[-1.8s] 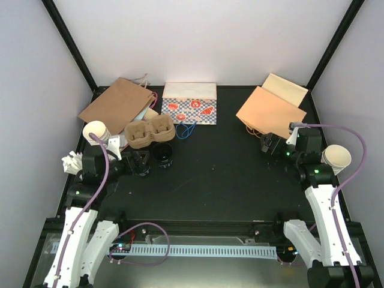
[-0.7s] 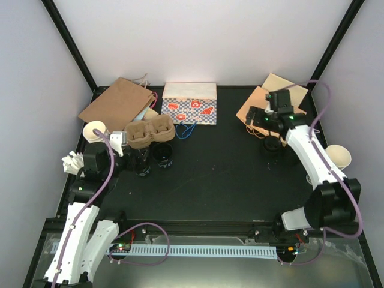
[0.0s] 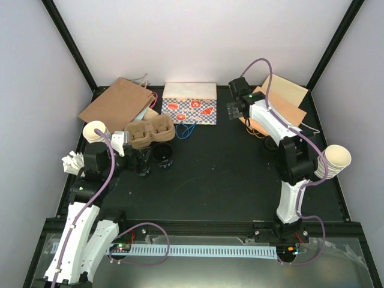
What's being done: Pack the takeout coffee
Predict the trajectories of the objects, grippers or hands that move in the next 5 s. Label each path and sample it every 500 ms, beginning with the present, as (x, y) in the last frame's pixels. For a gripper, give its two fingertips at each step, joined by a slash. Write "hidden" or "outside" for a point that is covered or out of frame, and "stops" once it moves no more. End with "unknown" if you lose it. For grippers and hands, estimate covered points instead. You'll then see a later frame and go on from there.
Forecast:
orange paper bag with white handles: (271, 113) (271, 113) (276, 113) (278, 113) (278, 112) (278, 112) (278, 112) (278, 112) (278, 111) (278, 104) (274, 87)
robot's right gripper: (236, 112)/(257, 107) (237, 113)/(255, 105) (236, 115)/(253, 106) (245, 112)/(252, 108) (251, 102)/(251, 102) (237, 100)/(255, 91) (234, 116)/(249, 105) (237, 121)/(251, 109) (247, 115)/(250, 112) (254, 105)/(254, 105) (250, 86)/(250, 86)

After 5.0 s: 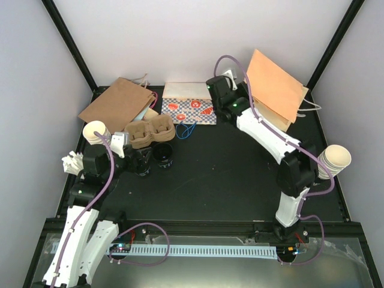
orange paper bag with white handles: (274, 86) (223, 84) (195, 115) (207, 115) (205, 115) (200, 115) (202, 115) (215, 162) (221, 166) (222, 163) (222, 163)
robot's left gripper: (132, 146)/(152, 150) (133, 146)/(153, 150) (133, 146)/(153, 151) (144, 148)/(159, 150) (155, 149)/(162, 148) (159, 144)/(165, 143) (161, 141)/(163, 141) (165, 150)/(165, 150) (175, 160)/(175, 160) (176, 163)/(179, 164) (176, 166)/(182, 168)
robot's right gripper: (248, 86)/(248, 86) (218, 90)/(218, 90) (216, 122)/(216, 122) (231, 128)/(231, 128) (235, 126)/(235, 126) (235, 127)/(235, 127) (238, 128)/(238, 128) (238, 142)/(240, 142) (245, 147)/(252, 149) (227, 154)/(246, 153) (235, 154)/(256, 159)

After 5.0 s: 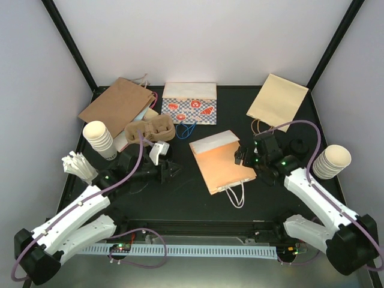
orange paper bag with white handles: (222, 163) (222, 163) (211, 166) (203, 169) (202, 169) (201, 169) (201, 169) (201, 168) (199, 167) (197, 168) (201, 174)
robot's left gripper: (176, 166)/(183, 169) (175, 172)/(183, 175) (175, 173)/(183, 176) (177, 176)/(185, 179) (179, 187)/(187, 189) (176, 193)/(184, 193) (176, 193)/(184, 193) (176, 193)/(184, 193) (175, 193)/(183, 193) (174, 175)/(183, 177) (156, 158)/(169, 163)
robot's right gripper: (235, 154)/(256, 159) (238, 158)/(258, 164) (226, 171)/(243, 175) (208, 191)/(225, 190) (211, 170)/(229, 159) (209, 160)/(220, 148) (208, 158)/(216, 147) (209, 154)/(214, 146) (211, 148)/(211, 148) (214, 151)/(214, 151) (221, 155)/(221, 155)

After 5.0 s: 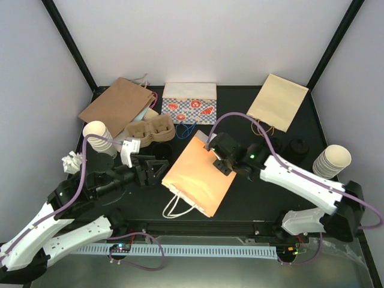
orange paper bag with white handles: (201, 174) (211, 155) (210, 151) (210, 150) (209, 151) (207, 157) (206, 165) (199, 177) (195, 181) stops
robot's left gripper: (156, 158)/(169, 163) (159, 162)/(170, 169) (166, 165)/(175, 170) (166, 167)/(172, 171) (173, 167)/(176, 169) (174, 168)/(174, 168) (175, 167)/(175, 167) (175, 167)/(175, 167) (174, 169)/(174, 169) stops
robot's right gripper: (222, 155)/(222, 155) (236, 144)/(236, 144) (236, 143)/(236, 143) (235, 143)/(235, 143) (233, 144)/(233, 144) (230, 152)/(231, 152) (225, 162)/(229, 162) (222, 163)/(230, 162) (218, 164)/(225, 161) (211, 168)/(217, 165) (210, 170)/(214, 167)

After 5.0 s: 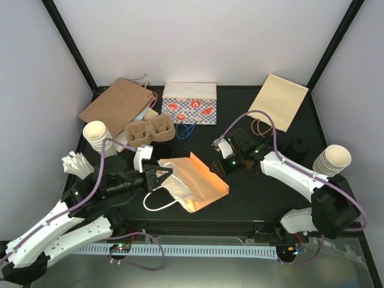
orange paper bag with white handles: (194, 181) (194, 180) (196, 175) (196, 168) (187, 175) (187, 176) (196, 171) (204, 166) (211, 159) (213, 156) (212, 156)
robot's left gripper: (172, 171)/(172, 171) (172, 171)/(172, 171) (169, 172)/(169, 172) (157, 169)/(157, 169) (149, 166)/(150, 166) (172, 160)/(172, 160) (196, 146)/(196, 146) (209, 138)/(209, 138) (221, 130)/(221, 130) (222, 127)/(230, 131) (215, 128)/(225, 134)
robot's right gripper: (210, 170)/(214, 167) (209, 170)/(213, 169) (214, 165)/(214, 165) (225, 159)/(225, 159) (232, 159)/(233, 159) (229, 163)/(233, 163) (230, 160)/(235, 159) (225, 174)/(230, 173) (225, 178)/(230, 177) (230, 167)/(240, 166) (233, 147)/(248, 144)

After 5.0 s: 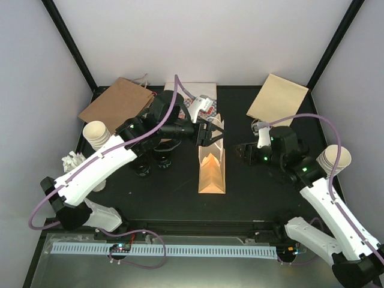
orange paper bag with white handles: (212, 156) (212, 156) (212, 156) (211, 155) (211, 154) (211, 153) (212, 152) (215, 153) (216, 142) (220, 136) (220, 136)
robot's left gripper: (215, 128)/(225, 134) (199, 124)/(210, 132) (188, 144)/(202, 150) (191, 147)/(208, 150) (190, 144)/(203, 145) (186, 140)/(186, 140) (186, 137)/(186, 137) (201, 138)/(201, 138) (201, 128)/(201, 128) (206, 119)/(209, 120) (197, 116)/(212, 119)
robot's right gripper: (233, 148)/(247, 145) (240, 128)/(263, 127) (228, 140)/(252, 134) (215, 146)/(239, 140) (217, 145)/(240, 142) (233, 142)/(254, 141) (242, 140)/(264, 140) (232, 136)/(258, 129) (234, 133)/(260, 125) (243, 138)/(269, 131) (238, 153)/(263, 145)

